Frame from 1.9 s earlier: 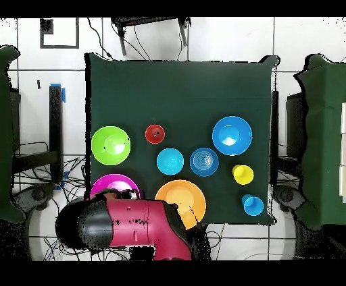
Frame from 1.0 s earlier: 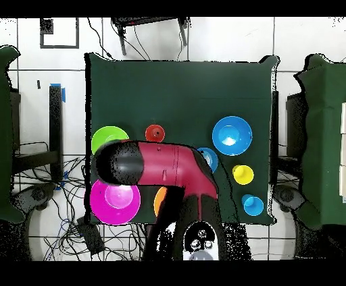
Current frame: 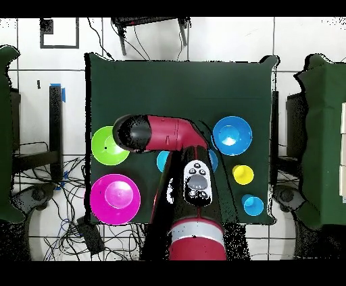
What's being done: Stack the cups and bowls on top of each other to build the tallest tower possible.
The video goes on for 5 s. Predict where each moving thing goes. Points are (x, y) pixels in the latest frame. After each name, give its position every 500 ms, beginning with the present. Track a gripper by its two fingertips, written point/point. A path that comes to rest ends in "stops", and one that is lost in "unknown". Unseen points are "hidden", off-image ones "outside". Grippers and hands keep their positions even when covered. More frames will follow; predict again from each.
red cup: hidden hidden (155, 134) (155, 134) (156, 135) (156, 135) (156, 134) hidden hidden hidden (159, 119)
gripper: (143, 130)/(154, 129) (145, 129)/(155, 128) (146, 132)/(156, 132) (145, 135)/(155, 135) (145, 138)/(151, 138) (148, 133)/(148, 133) (148, 132)/(148, 132) (150, 124)/(150, 124) (150, 118)/(150, 118) (151, 116)/(151, 116) (152, 113)/(152, 113)

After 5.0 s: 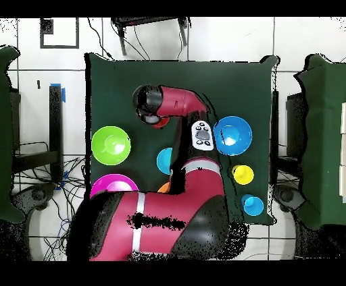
red cup: (159, 119) (162, 112) (162, 104) (158, 99) hidden hidden hidden hidden hidden hidden hidden
gripper: (152, 113)/(152, 113) (154, 110)/(154, 110) (153, 103)/(153, 103) (149, 98)/(149, 98) (151, 91)/(151, 91) (159, 90)/(159, 90) (170, 96)/(170, 96) (170, 89)/(170, 89) (170, 87)/(170, 87) (170, 85)/(170, 85) (168, 85)/(168, 85)

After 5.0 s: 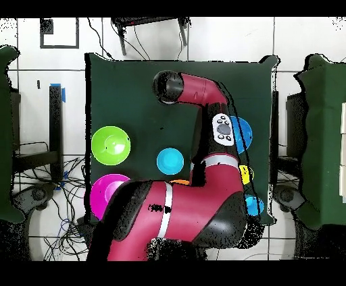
gripper: (168, 85)/(168, 85) (159, 87)/(169, 87) (157, 88)/(167, 88) (156, 93)/(166, 93) (158, 94)/(168, 94) (166, 94)/(176, 94) (170, 93)/(181, 94) (167, 92)/(178, 92) (164, 91)/(174, 91) stops

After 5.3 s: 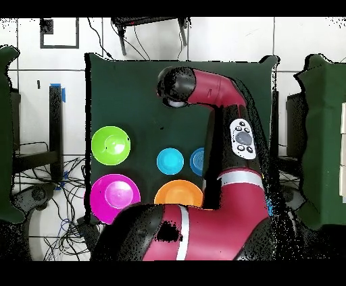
gripper: (168, 90)/(179, 91) (179, 102)/(190, 103) (191, 110)/(201, 111) (190, 108)/(200, 109) (183, 104)/(193, 104) (176, 100)/(186, 101) (174, 102)/(185, 103) (179, 116)/(190, 116) (184, 118)/(194, 119) stops

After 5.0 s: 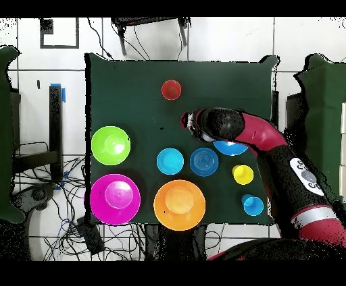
gripper: (184, 119)/(194, 120) (182, 118)/(192, 118) (184, 118)/(194, 118) (185, 119)/(195, 119) (189, 119)/(199, 119) (192, 119)/(202, 120) (192, 122)/(203, 123) (191, 127)/(201, 127) (189, 129)/(199, 129) (190, 131)/(200, 132) (199, 128)/(209, 129)

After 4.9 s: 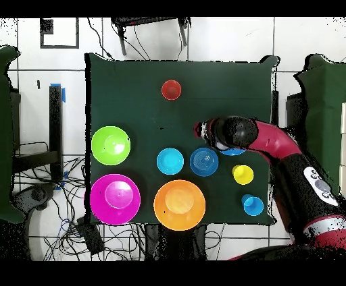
large blue bowl: (232, 135) (232, 135) (232, 135) (232, 135) (232, 135) (232, 136) (231, 136) (229, 134) (228, 131) (225, 126) (218, 117)
gripper: (197, 129)/(206, 130) (202, 127)/(212, 128) (205, 125)/(215, 125) (204, 127)/(214, 128) (205, 133)/(214, 134) (206, 130)/(215, 132) (208, 127)/(217, 129) (211, 126)/(211, 126) (210, 125)/(210, 125) (208, 123)/(208, 123) (200, 115)/(200, 115)

